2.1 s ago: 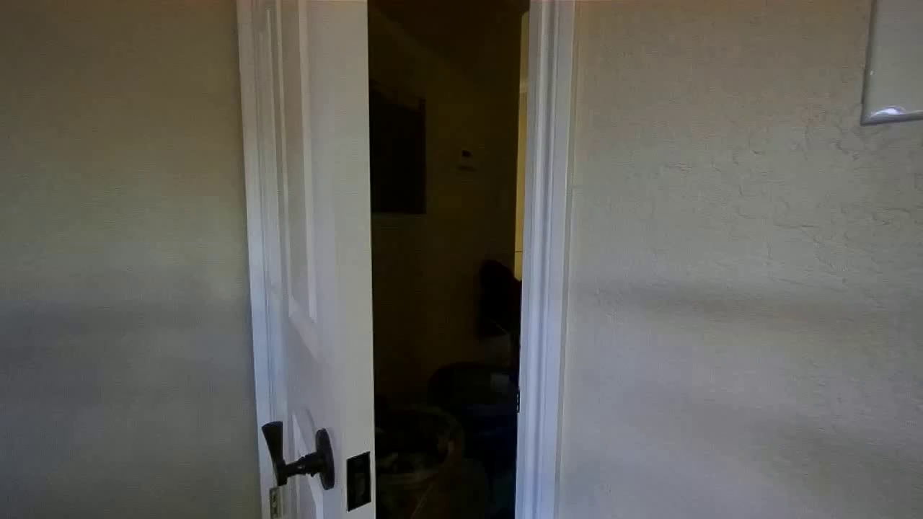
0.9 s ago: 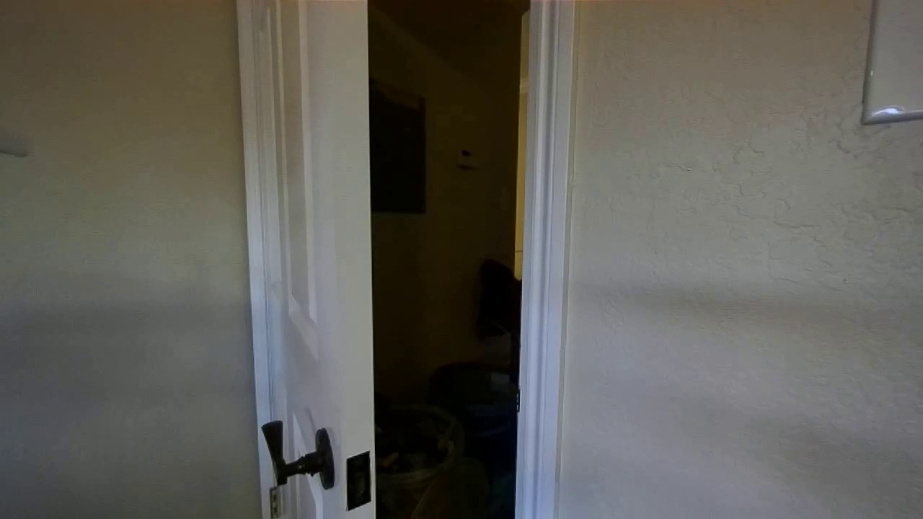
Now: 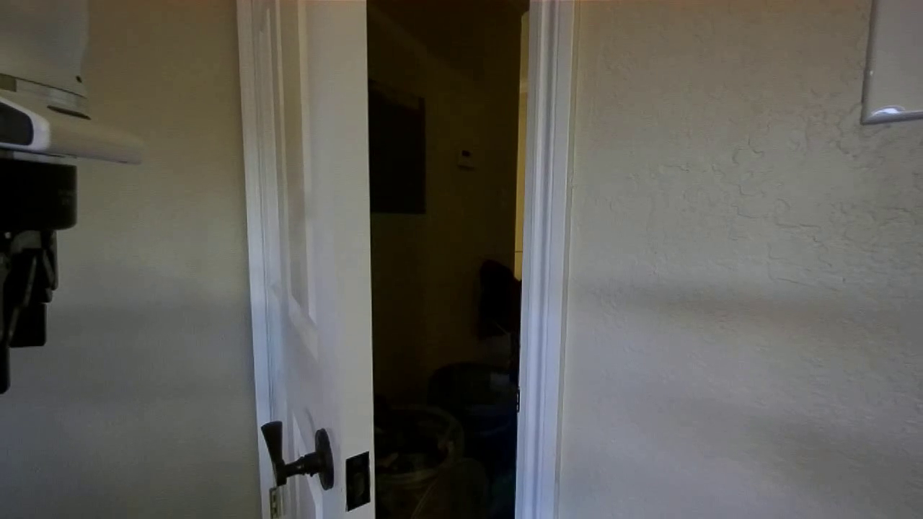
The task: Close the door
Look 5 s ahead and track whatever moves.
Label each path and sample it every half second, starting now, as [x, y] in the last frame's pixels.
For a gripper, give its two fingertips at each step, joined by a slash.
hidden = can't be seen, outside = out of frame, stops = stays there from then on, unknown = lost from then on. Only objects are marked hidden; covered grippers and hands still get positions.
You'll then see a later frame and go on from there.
white paneled door: [320, 252] [320, 252] [320, 252] [323, 252] [331, 252] [340, 253] [353, 253] [366, 254] [375, 254] [381, 254] [385, 255]
gripper: outside/[33, 343] [75, 395]/[93, 355] [179, 376]/[173, 347] [244, 367]/[229, 343] [284, 363]/[265, 340] [316, 362]/[294, 339] [354, 358]/[326, 337] [391, 354]/[357, 335] [416, 353]/[379, 337] [438, 354]/[399, 339] [457, 352]/[416, 338]

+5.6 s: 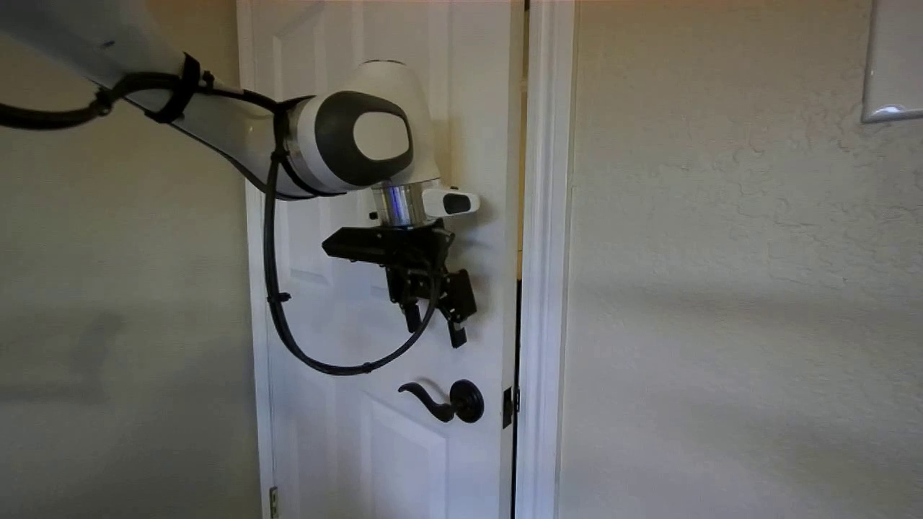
gripper: [459, 346]/[419, 332] [442, 344]/[403, 332] [391, 350]/[353, 335] [351, 408]/[320, 384] [341, 455]/[318, 421] [378, 469]/[355, 432] [418, 473]/[392, 438] [447, 456]/[419, 424] [460, 452]/[430, 421] [463, 448]/[434, 419] [442, 438]/[414, 411]

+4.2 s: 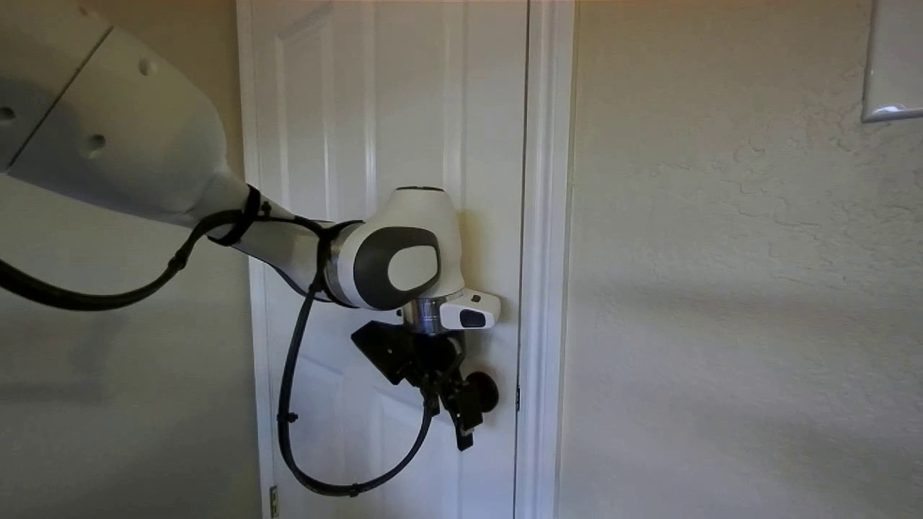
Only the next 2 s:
gripper: [464, 449]/[435, 419] [461, 447]/[431, 418] [420, 436]/[393, 409] [371, 438]/[351, 408] [316, 423]/[305, 391]

